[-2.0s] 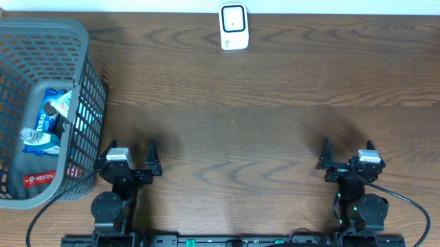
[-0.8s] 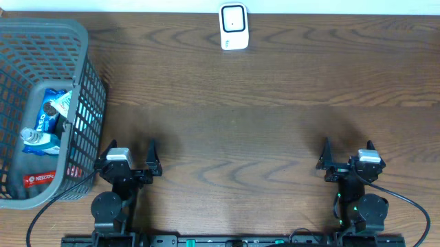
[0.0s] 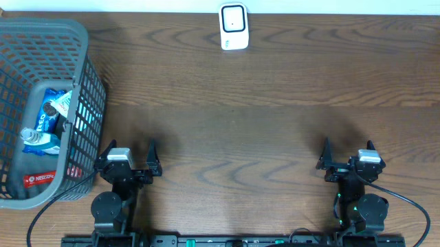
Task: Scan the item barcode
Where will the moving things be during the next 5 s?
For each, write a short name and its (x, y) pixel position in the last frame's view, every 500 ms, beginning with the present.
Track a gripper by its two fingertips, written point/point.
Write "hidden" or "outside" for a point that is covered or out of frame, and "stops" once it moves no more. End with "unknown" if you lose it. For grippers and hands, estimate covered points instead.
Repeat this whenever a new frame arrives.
robot's left gripper: (117, 141)/(153, 141) (117, 141)/(153, 141) (118, 145)/(154, 144) (124, 143)/(159, 142) (128, 144)/(162, 142) (126, 131)/(162, 129) (102, 116)/(142, 106) (41, 91)/(81, 66) outside/(18, 93) (20, 152)/(38, 114) (31, 158)/(47, 124)

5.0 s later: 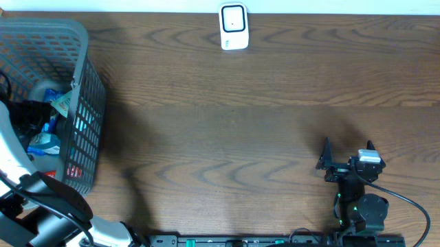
teal mouthwash bottle: (43, 141) (43, 141) (44, 144) (26, 130) (31, 97) (116, 77) (189, 95) (207, 108) stops
robot's left gripper: (31, 158)/(47, 124) (37, 161)/(49, 131) (41, 151)/(46, 139) (16, 138)/(21, 123) (0, 111)/(4, 94) (109, 81)/(118, 69) (182, 97)/(191, 86) (204, 117)/(208, 105) (204, 123)/(213, 95) (182, 100)/(194, 64) (38, 100)/(61, 59)

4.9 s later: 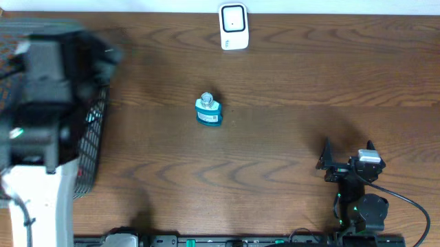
pale green wipes packet: hidden (66, 106) (66, 106) (60, 107) (55, 108) (130, 107) (226, 105) (275, 112) (263, 123) stops
robot's left gripper: (70, 89)/(92, 49) (12, 121)/(33, 86) (53, 118)/(73, 93) (68, 120)/(84, 100) (68, 114)/(69, 113) (12, 64)/(14, 62) (245, 71)/(248, 71) (270, 117)/(272, 117) (251, 118)/(280, 126) (199, 37)/(244, 46) (9, 95)/(48, 70)

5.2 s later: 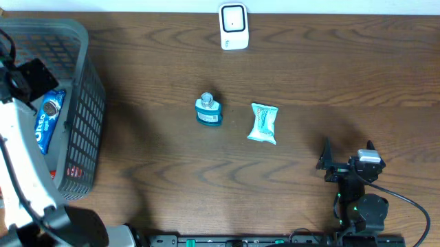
blue Oreo pack: (45, 121) (45, 121) (45, 121) (49, 121) (47, 114) (33, 56) (195, 81) (299, 111) (304, 131) (304, 127) (317, 136)
robot's left gripper: (3, 101)/(42, 81) (23, 114)/(59, 105) (35, 118)/(68, 110) (56, 116)/(58, 115) (40, 105)/(41, 104) (38, 55)/(40, 54) (203, 77)/(204, 79) (302, 108)/(302, 109) (309, 128)/(309, 129) (309, 124)/(309, 125) (295, 95)/(309, 113)

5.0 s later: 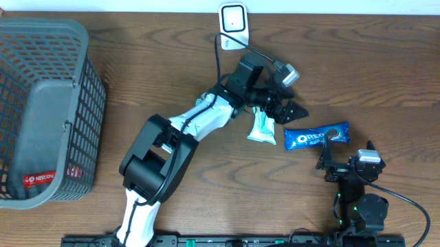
red Nescafe stick: (52, 176) (52, 176) (52, 176) (52, 176) (52, 176) (52, 175) (48, 166) (13, 115) (76, 91) (167, 112) (194, 133)
robot's left gripper: (295, 95)/(309, 113) (260, 52)/(293, 64) (30, 72)/(69, 38) (23, 179)/(22, 141) (51, 191)/(47, 160) (55, 188)/(54, 159) (50, 171)/(51, 170) (9, 116)/(9, 115) (98, 80)/(98, 79) (171, 116)/(172, 115) (194, 137)/(199, 132)

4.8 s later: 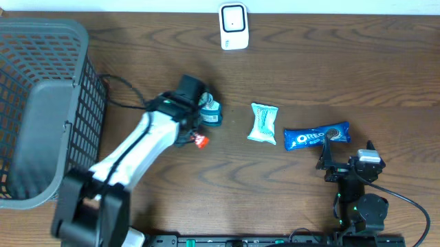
red Nescafe stick: (187, 126) (201, 141) stops
robot's left gripper: (186, 129)/(187, 129) (184, 147)/(203, 127) (145, 105)/(174, 81) outside/(63, 20) outside/(55, 61) outside/(44, 137) outside/(28, 211) outside/(39, 197) (53, 158)/(105, 150) (94, 144)/(134, 140) (109, 145)/(146, 143)
robot's right gripper: (328, 138)/(367, 141) (328, 138)/(367, 141) (328, 138)/(367, 141) (328, 138)/(367, 141) (326, 138)/(365, 139) (314, 138)/(353, 131) (303, 106)/(340, 93) (261, 117)/(289, 97) (229, 95)/(252, 68) (209, 104)/(228, 74) (196, 115)/(211, 85)

